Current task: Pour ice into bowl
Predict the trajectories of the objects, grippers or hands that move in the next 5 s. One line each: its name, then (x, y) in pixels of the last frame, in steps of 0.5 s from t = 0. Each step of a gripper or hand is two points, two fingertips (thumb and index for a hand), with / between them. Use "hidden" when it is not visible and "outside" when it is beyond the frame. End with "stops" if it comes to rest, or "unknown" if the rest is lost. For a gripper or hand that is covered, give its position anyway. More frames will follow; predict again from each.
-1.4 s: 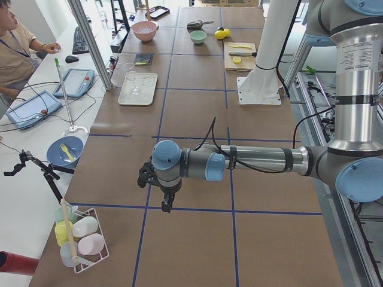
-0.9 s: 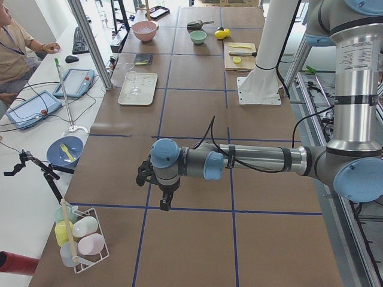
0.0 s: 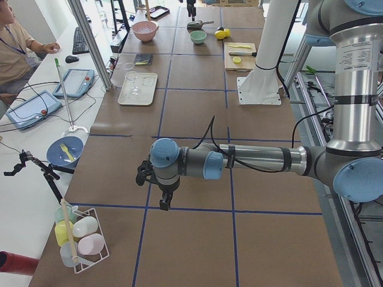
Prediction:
green bowl: (198, 37) (198, 37) (198, 37) (195, 37) (192, 47) (188, 63) (184, 80) (187, 96) (187, 104) (187, 109) (187, 109)
right gripper: (193, 21)/(192, 19) (193, 27)/(192, 25) (192, 32)/(191, 31) (191, 34)/(190, 32) (190, 43)/(189, 41) (187, 59)/(187, 57) (185, 75)/(185, 73) (187, 91)/(188, 88) (188, 98)/(189, 95) (188, 100)/(189, 97) (179, 76)/(180, 73)
hand on the left: (16, 95)/(12, 102) (20, 88)/(19, 94) (24, 82)/(26, 86) (32, 66)/(36, 70) (37, 58)/(41, 62) (36, 60)/(40, 63) (36, 62)/(40, 65) (35, 62)/(40, 64) (29, 56)/(34, 58) (24, 51)/(28, 53) (26, 54)/(31, 58)
hand on the right: (54, 51)/(60, 49) (54, 51)/(60, 49) (53, 51)/(59, 48) (42, 56)/(46, 57) (35, 60)/(39, 63) (35, 59)/(40, 62) (36, 59)/(41, 61) (29, 59)/(34, 62) (24, 55)/(28, 57) (20, 50)/(24, 52) (24, 53)/(29, 56)

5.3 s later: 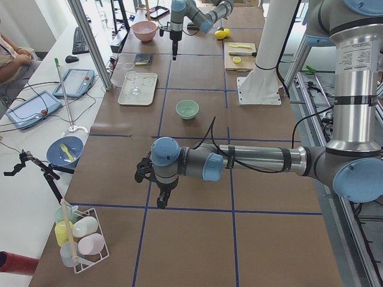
left gripper: (161, 209)/(163, 205) (156, 205)/(159, 201) (149, 198)/(152, 194) (145, 188)/(147, 185) (163, 170)/(162, 167) (181, 152)/(177, 148) (186, 155)/(184, 146) (189, 162)/(189, 146) (190, 165)/(192, 148) (192, 168)/(194, 151) (190, 168)/(193, 152)
right gripper: (174, 60)/(175, 58) (175, 27)/(175, 25) outside outside outside outside outside outside outside outside outside
hand on the left: (28, 56)/(32, 61) (28, 58)/(32, 63) (26, 57)/(31, 61) (25, 57)/(29, 61) (30, 64)/(34, 67) (35, 71)/(39, 73) (35, 70)/(39, 72) (35, 67)/(39, 69) stops
hand on the right: (26, 54)/(32, 58) (22, 53)/(27, 56) (23, 54)/(28, 57) (26, 54)/(31, 58) (34, 54)/(38, 58) (42, 54)/(45, 57) outside outside outside outside outside

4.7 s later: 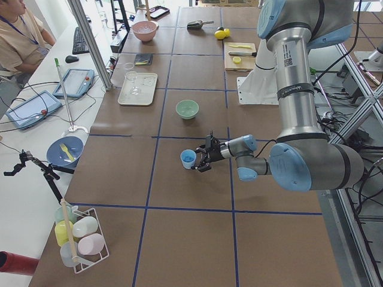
light blue cup: (189, 159) (188, 159) (187, 159) (185, 157) (182, 155) (181, 149) (181, 136) (182, 124) (179, 120) (177, 116) (179, 115)
left gripper: (192, 169)/(194, 152) (189, 168)/(192, 152) (186, 168)/(189, 151) (183, 167)/(186, 150) (180, 164)/(184, 148) (178, 158)/(183, 142) (177, 145)/(185, 131) (176, 133)/(186, 120) (173, 126)/(182, 117) (170, 120)/(179, 114) (176, 119)/(177, 111)

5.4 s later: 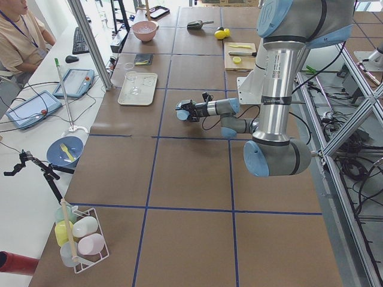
light blue cup: (183, 114) (183, 112) (183, 111) (183, 108) (188, 100) (190, 93) (192, 91) (191, 99) (191, 107) (189, 121) (184, 142)
left gripper: (183, 118)/(176, 109) (183, 118)/(177, 106) (183, 117)/(177, 106) (183, 113)/(178, 103) (180, 100)/(191, 99) (183, 98)/(194, 91) (185, 98)/(197, 88) (184, 107)/(196, 96) (184, 116)/(195, 104) (183, 129)/(193, 117) (180, 151)/(187, 136)

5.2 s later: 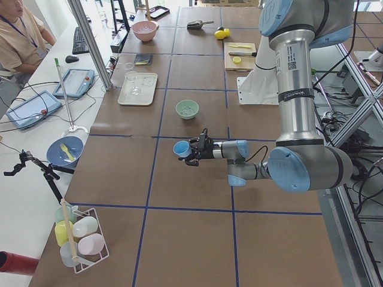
light blue cup: (183, 149) (181, 152) (181, 155) (180, 156) (181, 157) (181, 159) (183, 159) stops
left gripper: (179, 158)/(186, 142) (178, 161)/(184, 145) (178, 164)/(184, 147) (177, 165)/(183, 148) (177, 166)/(183, 150) (178, 168)/(184, 151) (181, 169)/(186, 152) (185, 170)/(188, 152) (184, 169)/(187, 152) (179, 167)/(184, 151) (174, 165)/(181, 150)
hand on the left: (35, 66)/(39, 69) (25, 46)/(30, 44) (18, 31)/(24, 26) (19, 32)/(24, 26) (18, 32)/(23, 26) (16, 31)/(21, 25) (14, 28)/(19, 23) (12, 26)/(16, 20) stops
hand on the right: outside outside outside outside outside (35, 39)/(32, 44) (34, 33)/(31, 35) (33, 26)/(28, 25) (33, 22)/(28, 20) stops

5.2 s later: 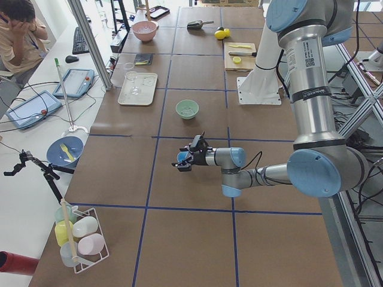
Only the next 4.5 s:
left gripper: (172, 164)/(180, 149) (159, 192)/(164, 184) (153, 214)/(155, 210) (163, 217)/(164, 213) (162, 210)/(163, 206) (160, 207)/(161, 203) (158, 209)/(159, 204) stops
right gripper: outside outside outside outside outside (187, 24)/(187, 22) (185, 53)/(185, 50) (185, 80)/(186, 77) (186, 100)/(187, 97) (187, 102)/(188, 99)
hand on the left: (10, 26)/(15, 20) (12, 27)/(16, 22) (13, 29)/(17, 24) (14, 29)/(18, 24) (17, 30)/(21, 24) (19, 30)/(23, 25) stops

